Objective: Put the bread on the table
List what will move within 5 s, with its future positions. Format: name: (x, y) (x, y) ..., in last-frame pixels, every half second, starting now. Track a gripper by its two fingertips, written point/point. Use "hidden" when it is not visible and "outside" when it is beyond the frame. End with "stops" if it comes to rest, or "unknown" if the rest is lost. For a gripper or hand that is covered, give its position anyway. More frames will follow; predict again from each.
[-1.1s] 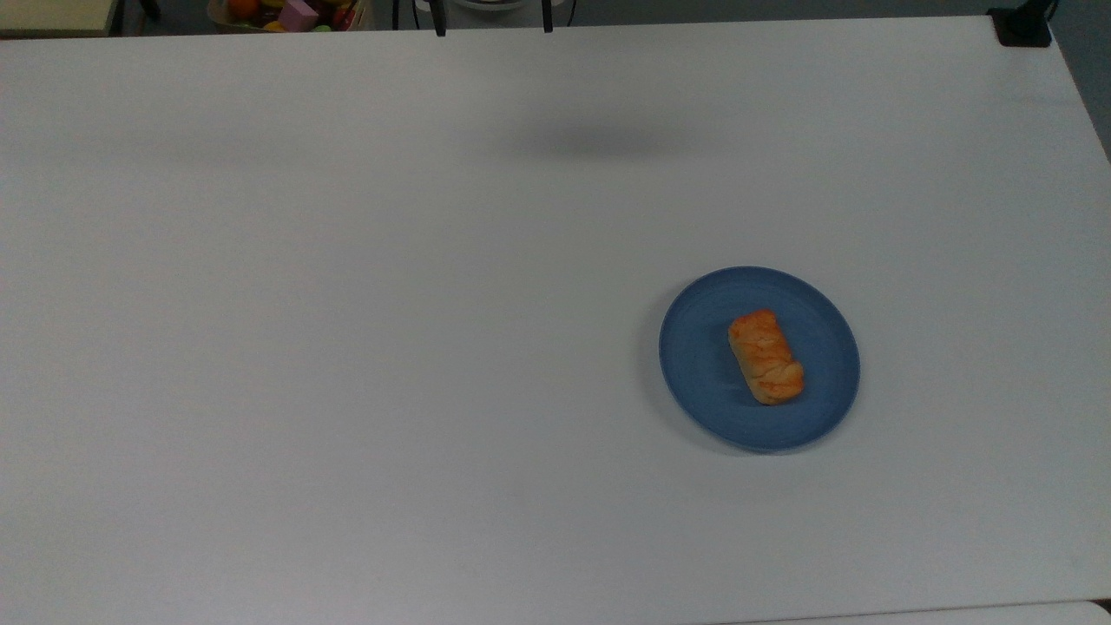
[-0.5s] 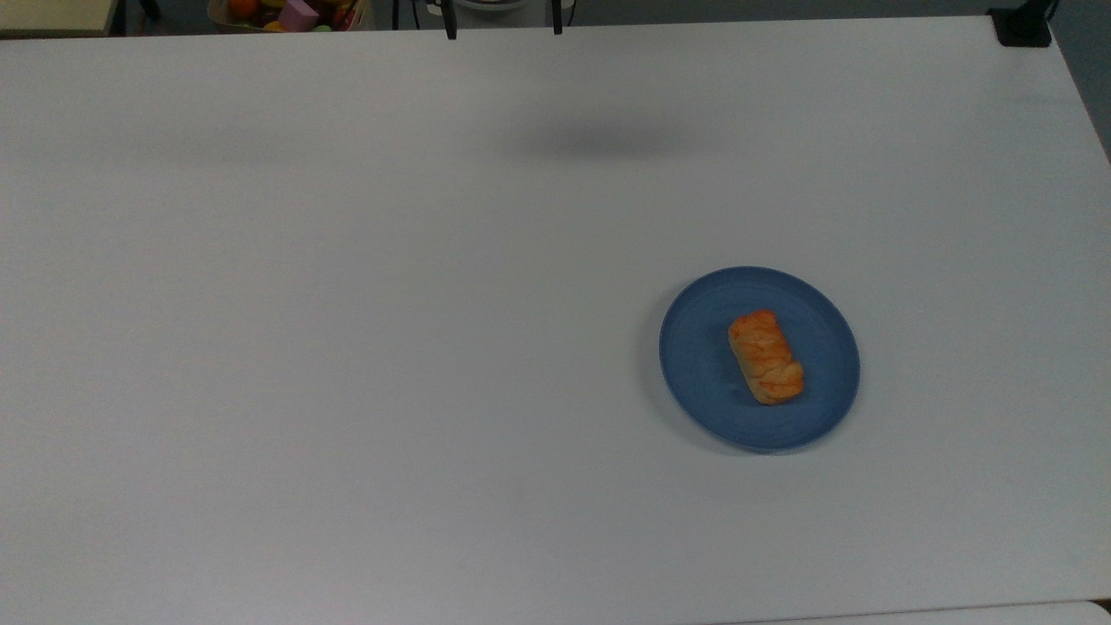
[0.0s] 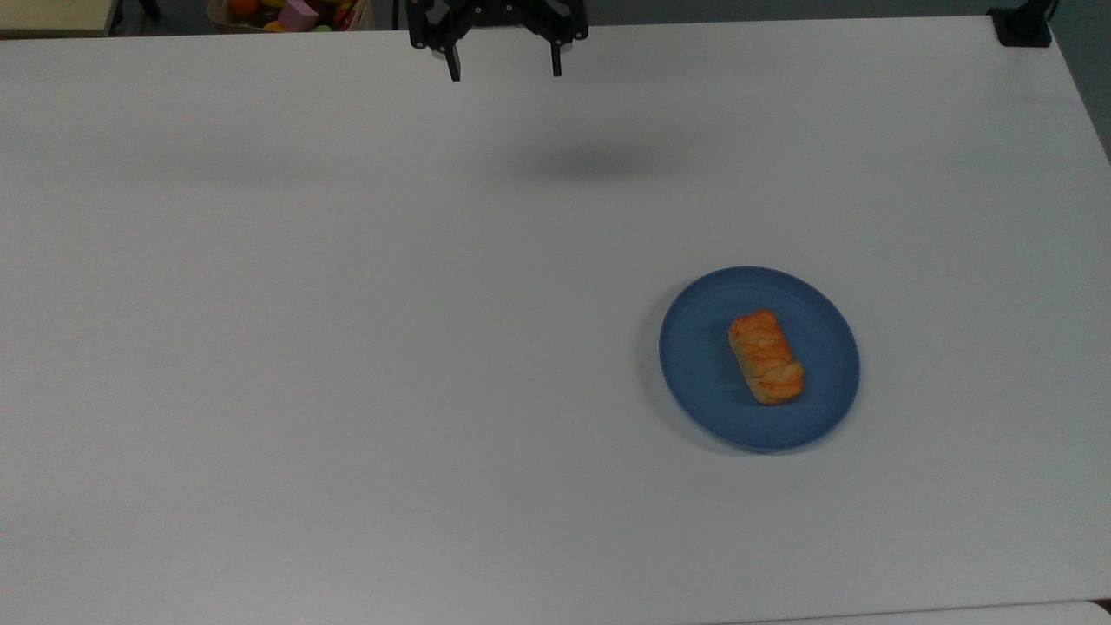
golden bread roll: (766, 356) (766, 356) (766, 356) (766, 356) (766, 356) (766, 356) (766, 356) (763, 357) (785, 335) (877, 292) (929, 288)
gripper: (460, 74)/(553, 70) (558, 112)/(653, 103) (692, 206)/(786, 191) (724, 310)/(810, 292) (748, 351)/(825, 330) (734, 362)/(807, 344) (734, 366)/(793, 351) (750, 366)/(775, 360) (767, 340)/(794, 338) (867, 297)/(897, 295) (913, 298)/(944, 293)

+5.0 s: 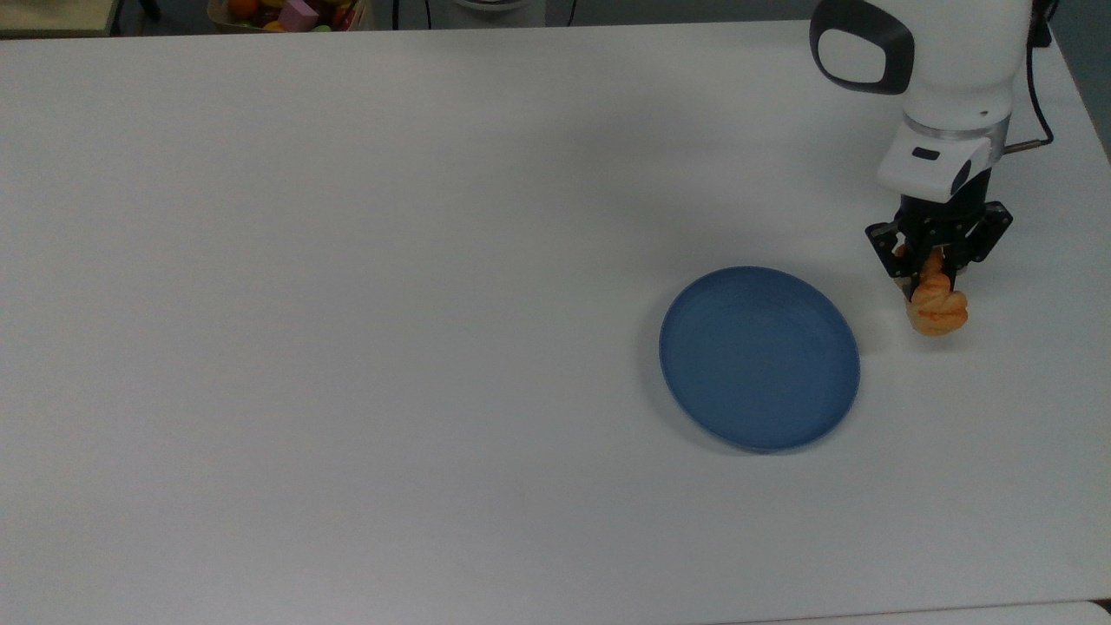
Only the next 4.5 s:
golden bread roll: (930, 285) (914, 314) (905, 321) stops
gripper: (913, 295)/(944, 290) (896, 320)/(935, 313) (878, 326)/(932, 317) (881, 317)/(962, 302) (839, 240)/(934, 233) (721, 102)/(823, 111) outside/(662, 12) (481, 0)/(577, 11) (461, 38)/(558, 36) (461, 37)/(559, 35)

